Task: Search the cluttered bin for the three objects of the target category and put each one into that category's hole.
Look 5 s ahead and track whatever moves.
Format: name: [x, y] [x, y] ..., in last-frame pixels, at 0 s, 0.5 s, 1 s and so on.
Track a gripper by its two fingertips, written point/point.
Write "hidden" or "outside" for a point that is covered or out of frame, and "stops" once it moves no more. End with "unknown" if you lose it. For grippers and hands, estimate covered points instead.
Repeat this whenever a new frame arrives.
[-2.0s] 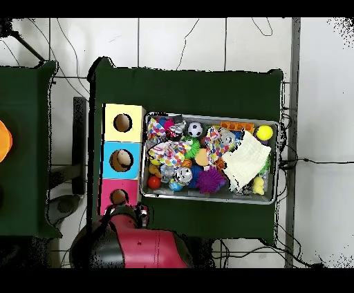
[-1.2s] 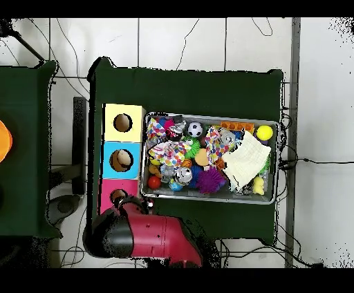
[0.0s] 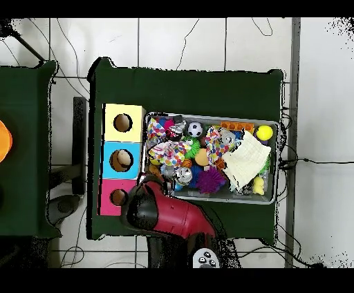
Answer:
gripper: [156, 172]/[167, 175] [150, 168]/[161, 171] [150, 158]/[161, 162] [149, 153]/[160, 156] [149, 151]/[160, 154] [152, 145]/[162, 149] [151, 143]/[161, 146] [152, 136]/[163, 139] [156, 126]/[167, 129] [157, 121]/[168, 124] [158, 123]/[169, 126]

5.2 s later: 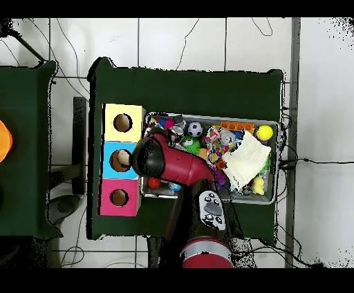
gripper: [159, 124]/[170, 127] [163, 126]/[174, 129] [163, 128]/[174, 131] [163, 129]/[174, 132] [163, 130]/[173, 133] [158, 131]/[168, 134] [155, 132]/[165, 134] [155, 132]/[165, 134] [155, 132]/[166, 135] [157, 136]/[167, 138] [157, 138]/[167, 140]

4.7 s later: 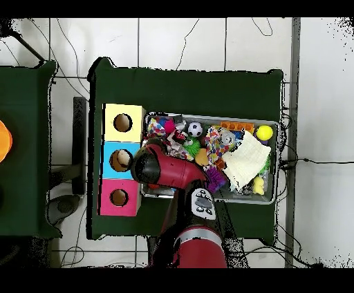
gripper: [157, 137]/[167, 139] [157, 138]/[167, 140] [157, 138]/[167, 140] [158, 138]/[168, 140] [160, 137]/[169, 139] [160, 136]/[170, 138] [160, 137]/[170, 139] [161, 137]/[170, 139] [166, 138]/[166, 138] stops

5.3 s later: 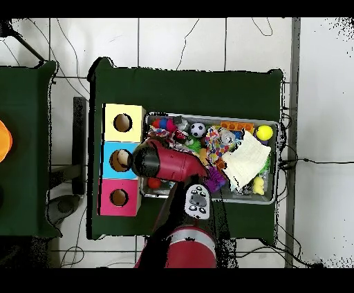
polka-dot cloth: [167, 149] [167, 146] [168, 146] [177, 147] [195, 151] [195, 157] [187, 164] [190, 166] stops
crushed red and silver can: [180, 137] [181, 137] [181, 136] [180, 136] hidden hidden [197, 133] stops
gripper: [165, 138]/[165, 138] [165, 133]/[165, 133] [165, 134]/[165, 134] [179, 134]/[179, 134] [212, 139]/[212, 139] [215, 150]/[215, 150] [208, 162]/[208, 162] [212, 167]/[212, 167] [208, 168]/[218, 172] [205, 169]/[216, 172] [204, 164]/[215, 167]

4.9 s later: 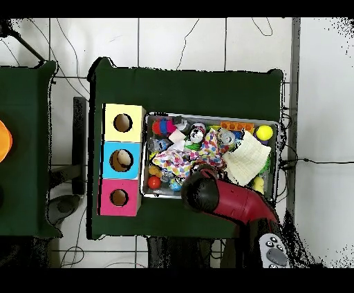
polka-dot cloth: [190, 166] [193, 166] [195, 166] [195, 166] [195, 166] [196, 167] [197, 167] stops
gripper: [205, 165]/[216, 168] [194, 163]/[206, 165] [168, 160]/[180, 162] [164, 158]/[176, 161] [168, 158]/[179, 161] [163, 154]/[173, 158] [157, 151]/[167, 156] [161, 150]/[170, 156] [161, 150]/[169, 156] [159, 149]/[168, 155] [156, 144]/[165, 150]

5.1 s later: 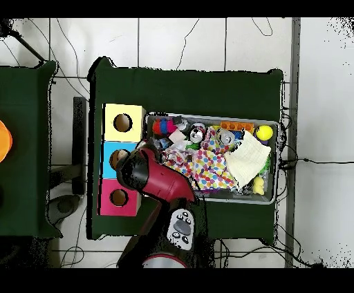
gripper: [155, 142]/[164, 148] [155, 135]/[164, 141] [163, 133]/[172, 139] [164, 133]/[173, 140] [164, 134]/[173, 140] [165, 137]/[173, 143] [164, 138]/[172, 144] [162, 139]/[171, 145] [162, 139]/[171, 145] [163, 142]/[172, 148] [164, 142]/[172, 148]

